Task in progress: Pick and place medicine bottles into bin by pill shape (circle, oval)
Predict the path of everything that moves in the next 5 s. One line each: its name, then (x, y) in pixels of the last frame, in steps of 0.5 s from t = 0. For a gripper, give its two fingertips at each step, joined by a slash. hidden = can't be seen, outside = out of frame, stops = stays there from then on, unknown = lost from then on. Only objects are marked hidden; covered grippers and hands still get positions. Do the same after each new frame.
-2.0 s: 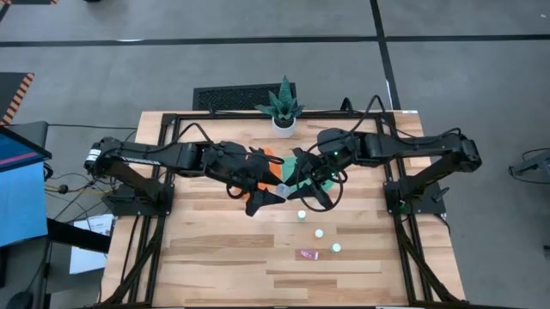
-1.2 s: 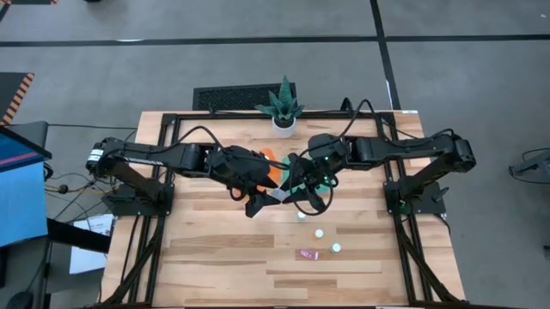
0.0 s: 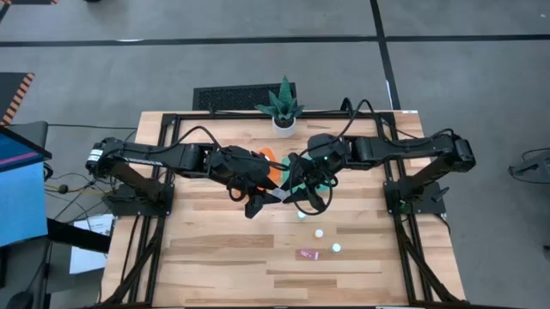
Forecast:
clear bottle with white cap: (280, 194) (280, 194) (276, 192) (271, 189) (267, 187) hidden hidden hidden hidden hidden hidden
robot's left gripper: (280, 189)/(281, 199) (279, 191)/(280, 200) (279, 191)/(280, 199) (277, 191)/(278, 200) (262, 180)/(265, 188) (261, 170)/(264, 178) (260, 165)/(263, 172) (261, 169)/(263, 176) stops
robot's right gripper: (283, 205)/(279, 195) (283, 205)/(279, 195) (283, 206)/(278, 194) (287, 205)/(282, 191) (306, 182)/(303, 169) (344, 161)/(342, 147) (359, 156)/(356, 142) stops

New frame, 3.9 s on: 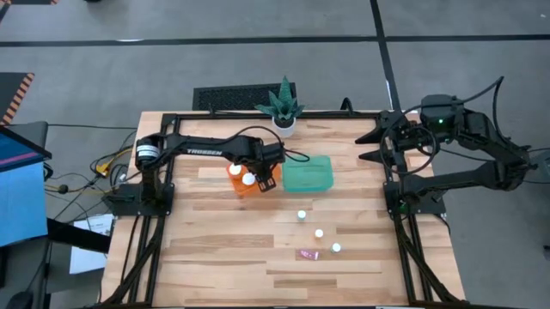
robot's left gripper: (263, 167)/(266, 174) (263, 169)/(266, 176) (263, 168)/(266, 175) (262, 170)/(265, 177) (261, 170)/(266, 181) (264, 161)/(269, 173) (290, 187)/(292, 202) (305, 235)/(302, 251) (308, 245)/(305, 260) (315, 246)/(312, 262) (320, 248)/(317, 263)
robot's right gripper: (359, 157)/(356, 143) (359, 157)/(356, 143) (360, 158)/(357, 144) (364, 157)/(360, 143) (364, 157)/(361, 143) (364, 159)/(361, 145) (375, 169)/(373, 156) (384, 171)/(382, 158) (389, 171)/(387, 158) stops

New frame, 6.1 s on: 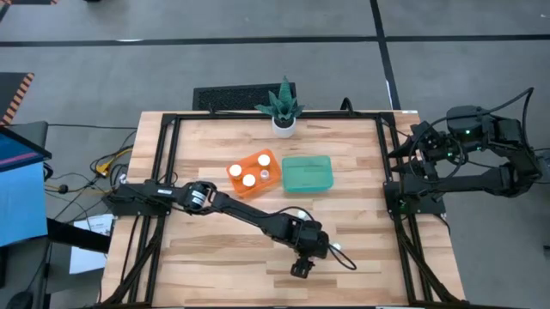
pink bottle with white cap: (309, 254) (309, 254) (309, 254) (312, 207) (314, 160) (318, 135) (322, 129) (322, 129) (322, 129) (323, 134) (323, 142)
robot's left gripper: (318, 250)/(314, 264) (317, 252)/(315, 261) (316, 255)/(315, 261) (317, 241)/(317, 247) (321, 171)/(324, 178) (316, 117)/(321, 125) (320, 121)/(325, 130) (321, 123)/(326, 132) stops
robot's right gripper: (389, 170)/(386, 158) (389, 170)/(386, 158) (389, 170)/(386, 158) (388, 169)/(385, 156) (384, 160)/(379, 147) (353, 149)/(344, 134) (342, 144)/(330, 126) (333, 158)/(319, 136) (319, 158)/(305, 134) (316, 150)/(309, 138) (314, 150)/(309, 142)

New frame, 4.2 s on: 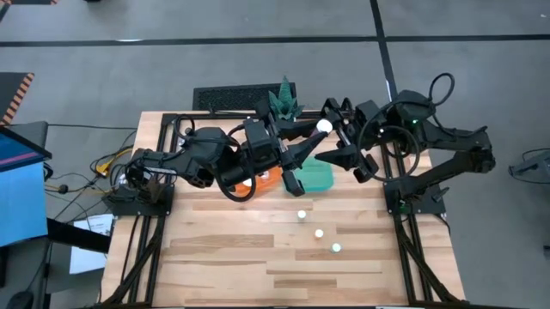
pink bottle with white cap: (322, 130) (323, 137) (323, 144) (324, 152) (313, 180) (305, 189) stops
robot's left gripper: (321, 123)/(326, 132) (321, 123)/(326, 132) (321, 131)/(329, 147) (308, 147)/(320, 169) (305, 164)/(313, 183) (294, 184)/(298, 203) (294, 177)/(299, 196) (301, 182)/(305, 200) (301, 180)/(305, 199) (301, 183)/(303, 195) (301, 185)/(303, 193)
robot's right gripper: (319, 156)/(306, 135) (314, 148)/(310, 141) (315, 151)/(310, 144) (322, 163)/(319, 156) (314, 194)/(311, 188) (306, 201)/(304, 194) stops

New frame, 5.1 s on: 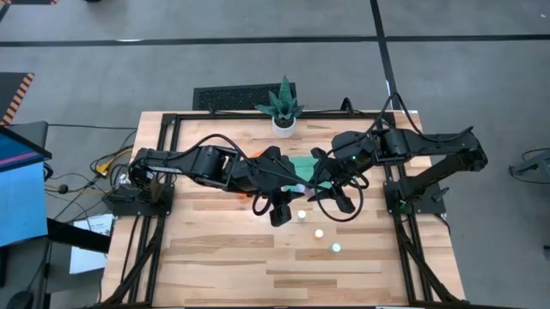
pink bottle with white cap: (304, 190) (300, 182) hidden hidden hidden hidden hidden hidden hidden hidden (305, 167)
robot's left gripper: (301, 184)/(303, 193) (298, 176)/(300, 185) (302, 159)/(304, 166) (296, 167)/(298, 173) (305, 161)/(308, 167) (307, 170)/(309, 176) (306, 165)/(307, 170) (305, 164)/(306, 170) (304, 161)/(307, 170) (302, 156)/(306, 170) (303, 195)/(300, 212)
robot's right gripper: (308, 203)/(304, 193) (324, 198)/(318, 182) (372, 181)/(368, 167) (398, 162)/(393, 150) stops

